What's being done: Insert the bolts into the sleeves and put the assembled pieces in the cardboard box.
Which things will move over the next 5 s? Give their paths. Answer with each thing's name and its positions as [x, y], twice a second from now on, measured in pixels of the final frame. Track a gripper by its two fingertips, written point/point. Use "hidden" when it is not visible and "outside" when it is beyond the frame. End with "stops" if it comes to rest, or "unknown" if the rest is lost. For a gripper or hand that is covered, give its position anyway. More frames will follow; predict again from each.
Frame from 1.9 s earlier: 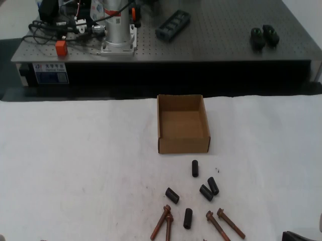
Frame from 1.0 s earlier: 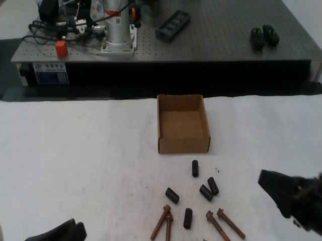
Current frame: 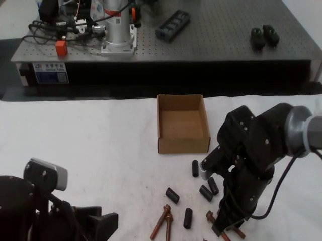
copper-coloured bolt: [231, 223] [237, 203] [243, 182] [252, 176] [277, 160] [306, 200] [299, 215] [295, 221] [295, 221] [294, 220] [280, 184]
black sleeve: [188, 218] [188, 218] [188, 218] [188, 218] [188, 218] [188, 218] [188, 218] [188, 219] [189, 222] [192, 218] [198, 198]
left gripper: [99, 211]/[116, 220] [115, 199]/[130, 208] [131, 188]/[143, 197] [137, 184]/[147, 193] [120, 197]/[119, 214] [143, 167]/[158, 177] [168, 205]/[186, 216] [181, 221]/[195, 228] [184, 223]/[195, 229] [187, 219]/[198, 225] [194, 199]/[204, 206]
right gripper: [225, 228]/[238, 223] [232, 204]/[242, 199] [239, 180]/[246, 175] [246, 172]/[252, 167] [269, 153]/[277, 148] [296, 192]/[304, 187] [289, 206]/[298, 202] [286, 212]/[295, 207] [286, 212]/[295, 208] [284, 210]/[293, 206] [272, 174]/[280, 170]

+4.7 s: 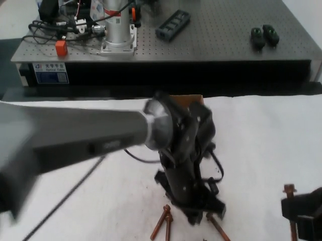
copper-coloured bolt: [292, 218] [272, 162] [251, 105] [234, 88] [222, 97] [221, 100] [200, 126] [185, 96] [199, 126] [200, 132] [201, 133]
black sleeve: [193, 214] [201, 187] [210, 160] [214, 152] [214, 154] [214, 143] [202, 114] [184, 91] [198, 120] [199, 128] [200, 130]
left gripper: [188, 216]/[199, 221] [199, 188]/[208, 195] [209, 160]/[218, 170] [214, 151]/[222, 162] [215, 152]/[223, 163] [215, 142]/[223, 152] [201, 111]/[211, 119] [180, 89]/[188, 93] [193, 121]/[202, 123] [178, 94]/[191, 96] [154, 39]/[172, 40]
right gripper: [283, 209]/[291, 204] [264, 152]/[273, 147] [246, 94]/[255, 90] [229, 76]/[238, 72] [217, 83]/[226, 79] [216, 86]/[225, 82] [227, 105]/[239, 101] [287, 157]/[293, 151] [301, 217]/[305, 211] [273, 223]/[280, 219] [230, 222]/[243, 221]

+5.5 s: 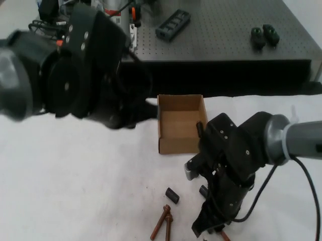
copper-coloured bolt: [218, 227] [218, 227] [228, 219] [271, 193] [301, 211] [291, 194] [267, 145] [243, 97] [225, 75] [217, 92] [199, 97]
black sleeve: hidden hidden [195, 168] [195, 168] hidden [197, 163] [201, 149] [204, 136] [208, 126] [211, 121] [198, 101]
left gripper: [117, 118]/[132, 126] [130, 147]/[143, 156] [133, 154]/[146, 164] [165, 171]/[177, 180] [186, 171]/[201, 179] [188, 161]/[202, 167] [195, 147]/[206, 154] [201, 134]/[210, 141] [207, 124]/[214, 130] [209, 118]/[217, 125] [196, 98]/[204, 104]
right gripper: [210, 231]/[222, 226] [213, 228]/[221, 224] [223, 220]/[230, 216] [265, 190]/[273, 185] [295, 207]/[303, 203] [286, 189]/[293, 185] [263, 139]/[271, 135] [240, 88]/[248, 85] [221, 65]/[230, 62] [214, 83]/[222, 80] [222, 103]/[231, 98]

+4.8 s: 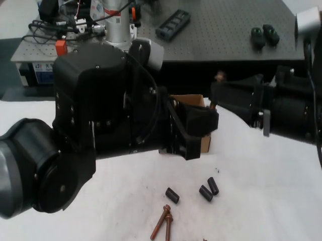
copper-coloured bolt: [214, 103] [185, 94] [187, 111] [189, 123] [194, 127] stops
black sleeve: [210, 118] [186, 87] [188, 106] [189, 117] [193, 122] stops
black sleeve: [213, 186] [213, 186] [213, 186] [213, 186] [213, 186] [213, 186] [213, 186] [212, 185] [245, 174] [271, 196] [277, 206]
left gripper: [209, 115]/[216, 122] [183, 86]/[192, 90] [183, 106]/[191, 108] [185, 116]/[193, 118] [173, 98]/[187, 99] [138, 109]/[152, 112] [138, 137]/[151, 141] [137, 142]/[151, 148] [161, 181]/[172, 188] [185, 231]/[197, 232] [193, 240]/[202, 240]
right gripper: [212, 94]/[220, 90] [239, 125]/[248, 119] [270, 186]/[278, 181] [254, 213]/[266, 216] [213, 182]/[225, 179] [209, 193]/[222, 190] [209, 191]/[219, 188] [208, 190]/[218, 187] [241, 178]/[249, 174] [265, 200]/[273, 196] [271, 210]/[279, 206]

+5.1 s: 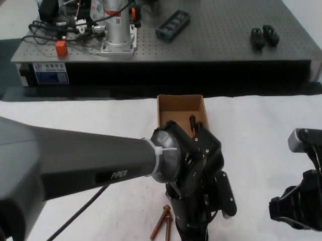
copper-coloured bolt: hidden [196, 184] [212, 127] [213, 119] [213, 120] [218, 131] [208, 108] [194, 115] [186, 131] stops
black sleeve: [277, 207] [272, 210] [219, 179] [209, 159] [212, 144] [218, 129] [208, 102] [193, 111] [184, 128] stops
left gripper: [194, 240]/[202, 240] [194, 180]/[202, 186] [211, 112]/[218, 116] [212, 104]/[220, 108] [211, 106]/[219, 110] [213, 105]/[229, 110] [177, 147]/[190, 155] [155, 173]/[166, 182] [151, 177]/[162, 186] [147, 179]/[158, 188] [142, 190]/[152, 199]
right gripper: [271, 211]/[279, 207] [266, 215]/[273, 210] [214, 184]/[221, 179] [204, 164]/[211, 159] [206, 147]/[214, 143] [212, 132]/[220, 128] [203, 105]/[211, 101] [189, 112]/[197, 110] [185, 136]/[198, 134] [204, 182]/[216, 175] [202, 203]/[211, 196]

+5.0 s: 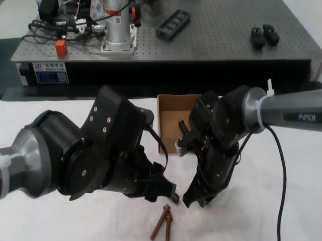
copper-coloured bolt: [160, 222] [160, 222] [160, 222] [160, 220] [163, 197] [188, 130] [190, 129] [193, 129] [195, 129] [201, 124] [227, 108]
black sleeve: [205, 194] [222, 195] [250, 208] [252, 207] [240, 209] [199, 197] [196, 182] [194, 167] [194, 156] [201, 138] [227, 103]
left gripper: [142, 190]/[152, 199] [140, 216]/[150, 225] [152, 223]/[163, 228] [154, 223]/[162, 227] [159, 196]/[167, 201] [186, 122]/[194, 126] [189, 121]/[197, 125] [192, 120]/[200, 124] [194, 120]/[202, 124] [190, 121]/[199, 126] [174, 132]/[188, 139]
right gripper: [202, 203]/[211, 196] [219, 201]/[228, 197] [246, 212]/[254, 208] [247, 211]/[255, 207] [234, 215]/[242, 210] [192, 204]/[200, 199] [189, 188]/[197, 183] [187, 173]/[195, 168] [187, 161]/[195, 156] [194, 142]/[202, 137] [220, 105]/[229, 101]

